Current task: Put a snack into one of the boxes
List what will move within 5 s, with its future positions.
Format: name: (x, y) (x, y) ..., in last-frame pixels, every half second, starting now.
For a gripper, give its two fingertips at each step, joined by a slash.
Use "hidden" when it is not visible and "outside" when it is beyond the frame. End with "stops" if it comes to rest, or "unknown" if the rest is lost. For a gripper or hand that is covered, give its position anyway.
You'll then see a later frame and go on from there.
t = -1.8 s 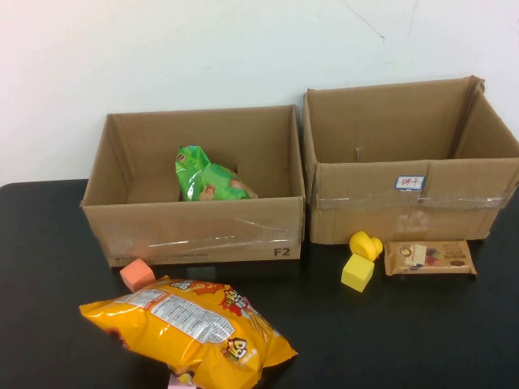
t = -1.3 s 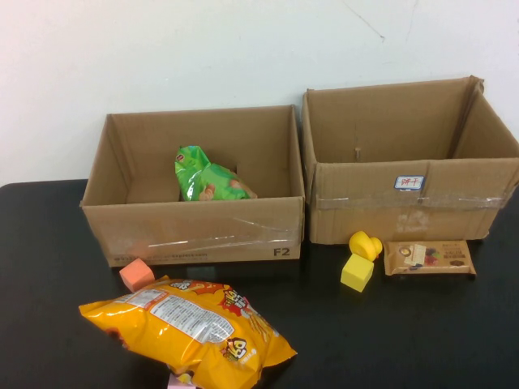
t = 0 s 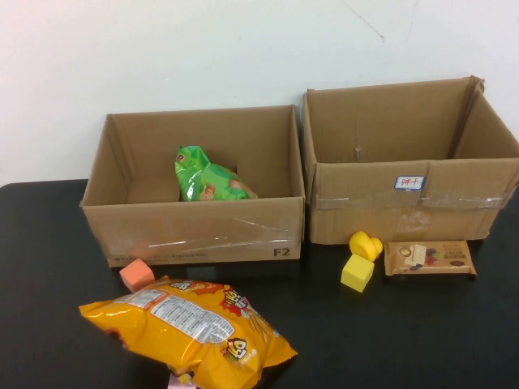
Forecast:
orange chip bag: (191, 331) (191, 331) (191, 331) (191, 331) (192, 331) (194, 331) (201, 317) (215, 282) (230, 248) (228, 193) (204, 132)
robot's left gripper: outside outside (27, 347)/(27, 347) (75, 347)/(75, 347) (198, 355)/(198, 355) (210, 326)/outside (222, 318)/(229, 378) (229, 325)/(231, 340) (233, 277)/(235, 281) (238, 138)/(240, 142) (201, 120)/(213, 137)

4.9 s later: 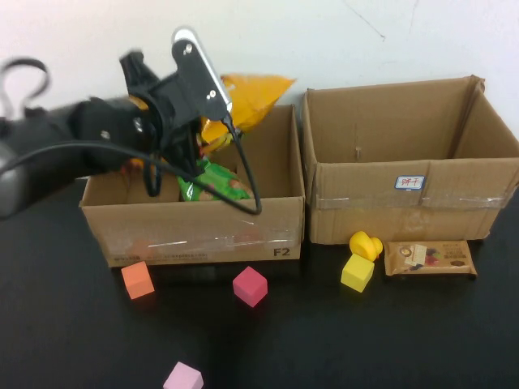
orange chip bag: (204, 124) (201, 164) stops
brown biscuit packet: (429, 258) (429, 258) (429, 258) (429, 258) (429, 258) (429, 258) (425, 261) (415, 285) (414, 310) (417, 314) (417, 314)
yellow cube: (357, 272) (357, 272) (357, 272) (357, 272) (357, 272) (357, 272) (357, 272) (349, 276) (341, 280) stops
yellow rubber duck: (365, 246) (365, 246) (365, 246) (365, 246) (365, 246) (365, 246) (363, 246) (354, 251) (348, 256) stops
robot's left gripper: (202, 112)/(205, 117) (211, 90)/(245, 117) (214, 142)/(214, 142) (156, 290)/(156, 290) (120, 321)/(120, 321) (81, 341)/(81, 341) (78, 335)/(78, 335) (78, 328)/(78, 328) (78, 328)/(78, 328) (74, 325)/(74, 326) (63, 326)/(63, 326)
robot's right gripper: outside outside outside outside (511, 256)/outside (470, 252)/(498, 258) (452, 252)/(478, 255) (432, 290)/(455, 288) (438, 314)/(462, 315) (440, 312)/(461, 307) (397, 336)/(409, 316)

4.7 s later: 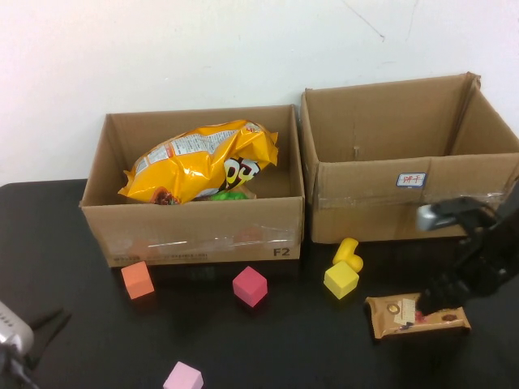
brown biscuit packet: (417, 314) (417, 314) (417, 314) (417, 314) (418, 312) (420, 311) (432, 313) (432, 276) (415, 152) (379, 153) (357, 154)
robot's left gripper: (63, 319)/(63, 319) (66, 332)/(66, 332) (70, 324)/(70, 324) stops
robot's right gripper: (422, 310)/(442, 303) (403, 331)/(411, 305) (416, 306)/(429, 279) (408, 310)/(427, 267) (397, 345)/(403, 299) (399, 333)/(402, 302) (411, 325)/(414, 302) (409, 267)/(414, 258) (387, 142)/(395, 131) (368, 83)/(378, 79) (348, 87)/(375, 79)

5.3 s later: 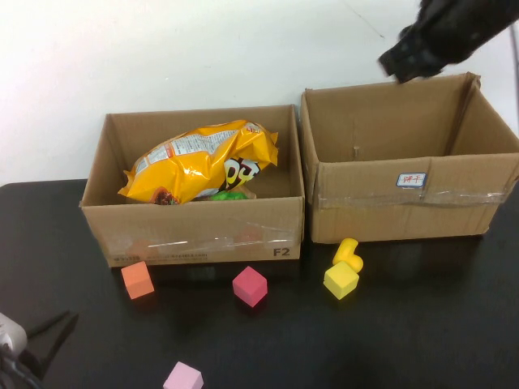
robot's left gripper: (70, 322)/(70, 322) (62, 306)/(62, 306) (43, 308)/(43, 308) (48, 316)/(48, 316) (50, 321)/(50, 321) (49, 326)/(49, 326) outside outside outside stops
robot's right gripper: (398, 73)/(408, 68) outside outside outside outside outside outside outside outside outside outside

